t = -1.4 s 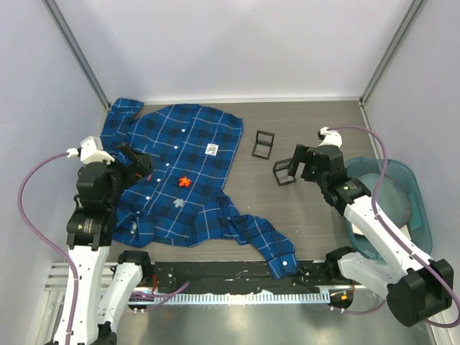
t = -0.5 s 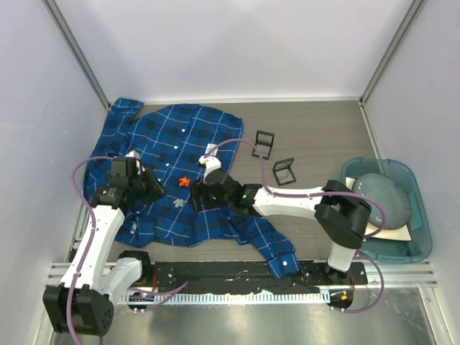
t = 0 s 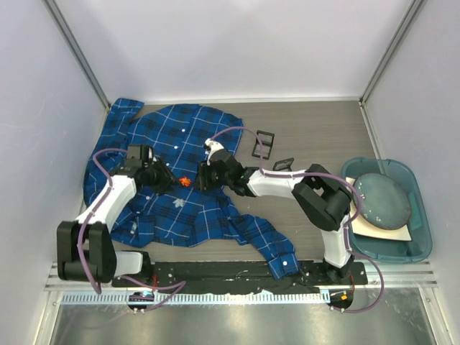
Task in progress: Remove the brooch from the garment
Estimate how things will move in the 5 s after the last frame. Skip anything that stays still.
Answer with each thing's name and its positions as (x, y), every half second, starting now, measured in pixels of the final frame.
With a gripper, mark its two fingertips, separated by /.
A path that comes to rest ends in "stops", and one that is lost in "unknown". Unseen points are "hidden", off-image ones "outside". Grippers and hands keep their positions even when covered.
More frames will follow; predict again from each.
orange leaf brooch: (185, 182) hidden hidden hidden hidden hidden hidden hidden hidden (203, 185) (201, 185)
blue plaid shirt: (180, 180) (180, 180) (180, 180) (180, 180) (180, 180) (180, 180) (181, 181) (185, 182) (189, 182) stops
silver leaf brooch: (179, 203) (179, 203) (179, 203) (179, 203) (179, 203) (179, 203) (181, 204) (185, 206) (190, 207) (195, 206) (195, 206)
robot's left gripper: (175, 188)/(180, 183) (177, 180)/(183, 175) (172, 188)/(179, 179) (158, 195)/(164, 184) (156, 196)/(162, 184) (160, 197)/(166, 186) (163, 194)/(168, 184) (174, 184)/(178, 178) (185, 183)/(187, 180) (187, 182)/(190, 179) (191, 185)/(194, 181)
robot's right gripper: (193, 186)/(201, 184) (184, 179)/(192, 176) (184, 182)/(193, 176) (178, 187)/(188, 176) (180, 188)/(189, 178) (181, 183)/(185, 180) (184, 184)/(188, 182) (192, 185)/(196, 183) (199, 186)/(202, 186) (206, 192)/(209, 192) (204, 192)/(211, 191)

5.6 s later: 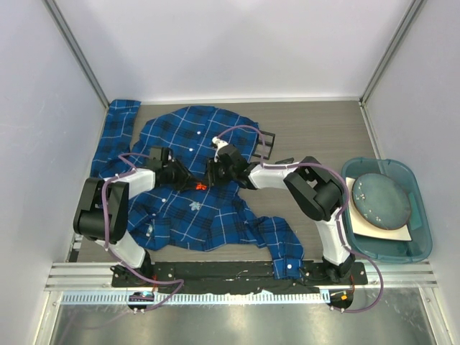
robot's left gripper: (195, 186)/(199, 181) (196, 187)/(200, 182) (200, 184)/(204, 179) (202, 182)/(206, 176) (186, 188)/(189, 183) (185, 192)/(188, 188) (182, 194)/(185, 190) (181, 193)/(185, 189) (195, 186)/(196, 184) (200, 186)/(200, 186) (200, 186)/(201, 185)
robot's right gripper: (202, 184)/(209, 182) (203, 184)/(205, 184) (202, 183)/(206, 182) (205, 183)/(216, 180) (198, 200)/(204, 191) (200, 193)/(205, 186) (199, 187)/(200, 186) (200, 190)/(201, 188) (205, 176)/(211, 173) (200, 182)/(206, 181) (201, 179)/(209, 178)

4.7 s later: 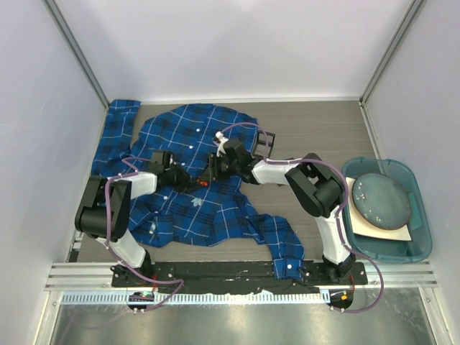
robot's left gripper: (200, 186)/(201, 185) (200, 186)/(201, 185) (200, 187)/(201, 185) (191, 185)/(196, 175) (190, 193)/(193, 184) (190, 194)/(191, 192) (189, 196)/(190, 195) (187, 195)/(190, 190) (185, 195)/(191, 185) (184, 194)/(190, 187) (191, 195)/(196, 189)
robot's right gripper: (200, 180)/(207, 179) (204, 179)/(211, 178) (204, 180)/(205, 180) (203, 182)/(203, 182) (198, 191)/(198, 191) (195, 199)/(198, 195) (199, 188)/(206, 185) (198, 188)/(203, 186) (198, 189)/(204, 187) (199, 186)/(205, 184) (202, 187)/(204, 187)

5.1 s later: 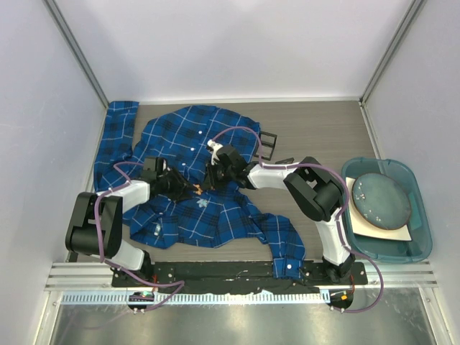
robot's left gripper: (191, 195)/(196, 189) (192, 191)/(197, 185) (193, 188)/(197, 182) (193, 185)/(196, 182) stops

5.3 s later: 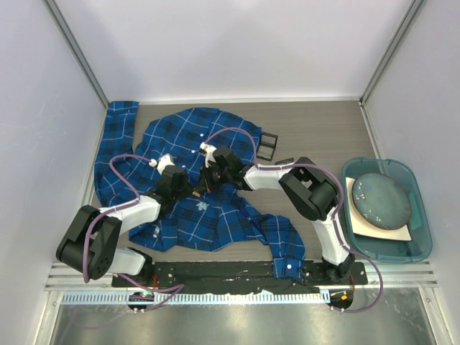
orange leaf brooch: (196, 193) (196, 195) (196, 194) (196, 193) (198, 197) (199, 194) (200, 195) (199, 191) (200, 182) (202, 176) (203, 175)
robot's left gripper: (191, 186)/(191, 186) (191, 187)/(191, 187) (190, 187)/(190, 187) (192, 182)/(192, 182) (195, 192)/(195, 192) (198, 186)/(198, 186) (199, 188)/(199, 188) (196, 179)/(196, 179) (195, 172)/(195, 172) (196, 168)/(196, 168) (196, 167)/(196, 167)
robot's right gripper: (196, 191)/(196, 191) (198, 191)/(198, 191) (198, 188)/(198, 188) (203, 191)/(208, 189) (209, 187)/(215, 185) (210, 187)/(217, 185) (209, 185)/(216, 184) (210, 173)/(218, 172) (218, 175)/(228, 171) (213, 173)/(216, 172) (210, 174)/(211, 174)

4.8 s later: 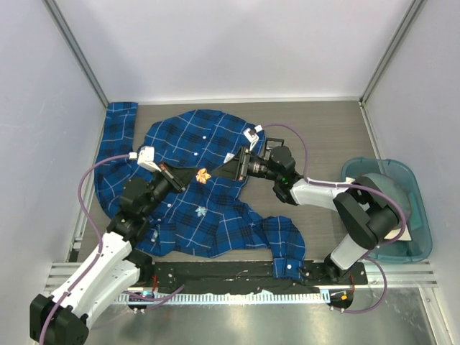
robot's left gripper: (196, 167)/(196, 167) (197, 166)/(197, 166) (198, 166)/(198, 166) (190, 173)/(196, 171) (202, 175)/(203, 174) stops

